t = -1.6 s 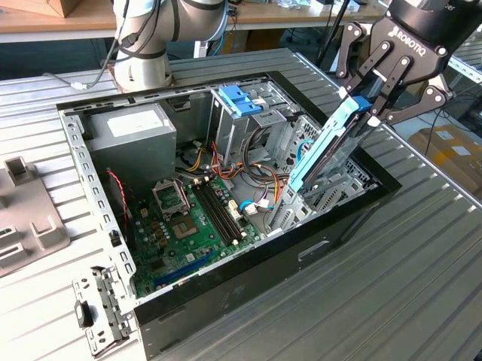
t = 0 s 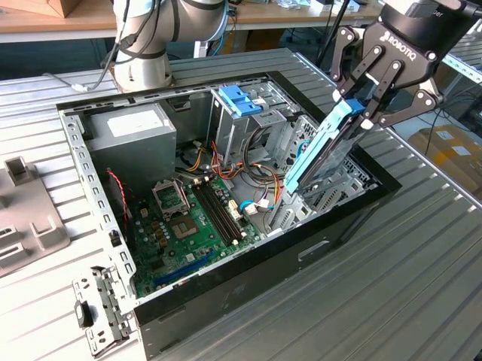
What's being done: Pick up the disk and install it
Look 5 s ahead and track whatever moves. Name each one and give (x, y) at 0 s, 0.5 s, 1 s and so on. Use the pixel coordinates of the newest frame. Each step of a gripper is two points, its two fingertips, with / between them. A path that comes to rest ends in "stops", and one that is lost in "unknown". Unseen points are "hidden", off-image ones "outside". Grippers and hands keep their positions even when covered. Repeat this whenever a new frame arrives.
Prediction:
hard disk in blue caddy: (339, 141) (339, 142) (338, 142) (338, 142) (340, 141) (342, 138) (344, 136) (346, 138) (349, 139) (352, 141) (351, 142)
gripper: (336, 119)/(351, 134) (335, 120)/(349, 134) (333, 121)/(347, 135) (332, 120)/(346, 134) (335, 114)/(350, 128) (340, 112)/(355, 126) (343, 113)/(357, 127) (345, 114)/(359, 128) (350, 115)/(364, 129) (352, 117)/(366, 131) (351, 120)/(365, 134)

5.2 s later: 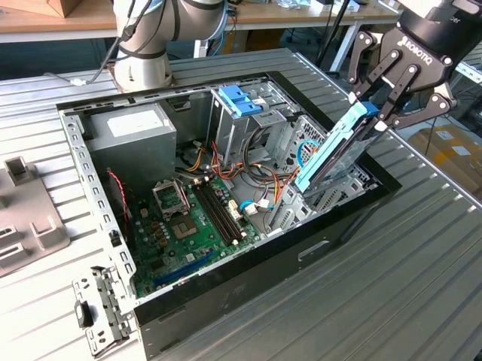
hard disk in blue caddy: (351, 143) (349, 144) (347, 145) (345, 146) (344, 147) (344, 148) (343, 149) stops
gripper: (351, 120)/(365, 134) (346, 118)/(360, 132) (345, 120)/(358, 134) (343, 123)/(357, 137) (342, 125)/(356, 139) (342, 126)/(355, 140) stops

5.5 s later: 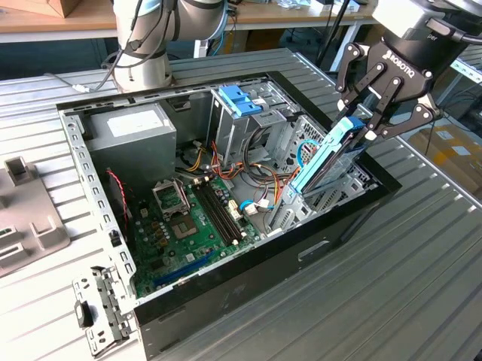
gripper: (339, 125)/(356, 143) (344, 117)/(361, 135) (349, 109)/(367, 127) (361, 110)/(363, 112) (359, 115)/(359, 115) (356, 117)/(357, 117) (355, 118)/(355, 119) (354, 120)/(354, 120) (354, 119)/(355, 119) (359, 112)/(359, 113) (355, 109)/(363, 116)

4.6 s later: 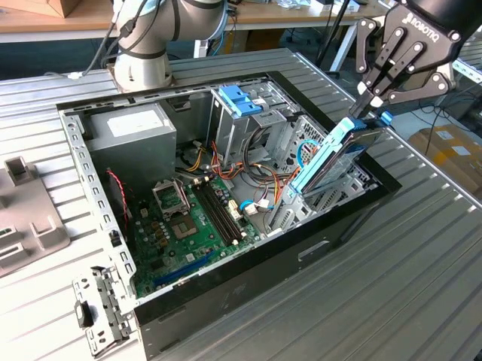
gripper: (359, 112)/(359, 113) (354, 108)/(364, 117) (351, 105)/(369, 122) (351, 112)/(368, 129) (349, 118)/(366, 135) (346, 123)/(362, 140) (344, 126)/(360, 143) (343, 129)/(358, 146) stops

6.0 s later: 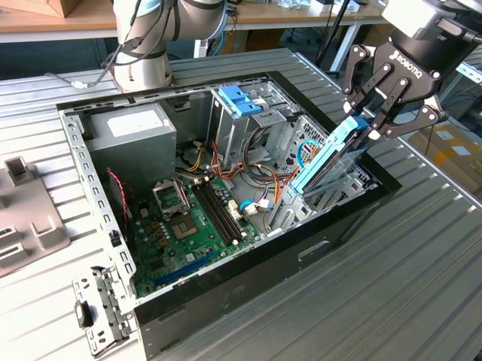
hard disk in blue caddy: (343, 150) (343, 149) (344, 148) (342, 149) (339, 151) (337, 153) (335, 155) (333, 158) (329, 164) (324, 173) (318, 181)
gripper: (346, 127)/(359, 141) (347, 123)/(360, 137) (345, 123)/(358, 137) (338, 125)/(351, 140) (337, 126)/(350, 141) (336, 130)/(348, 144) (334, 133)/(347, 147) (333, 136)/(345, 150) stops

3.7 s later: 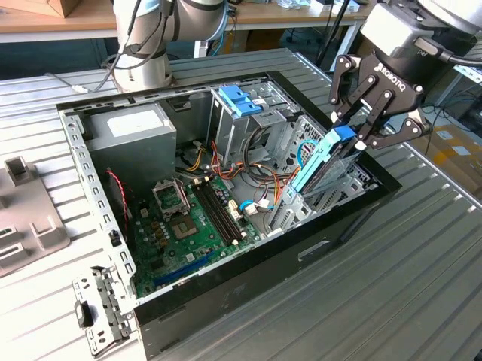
hard disk in blue caddy: (333, 159) (327, 168) (321, 176) (315, 185) (310, 193) (307, 196) stops
gripper: (332, 137)/(345, 151) (332, 137)/(344, 151) (331, 136)/(346, 153) (331, 137)/(345, 152) (337, 143)/(339, 146) (338, 144)/(338, 145) (338, 144)/(338, 145) (338, 145)/(338, 145) (335, 151)/(335, 151) (335, 154)/(335, 154) (340, 154)/(340, 154)

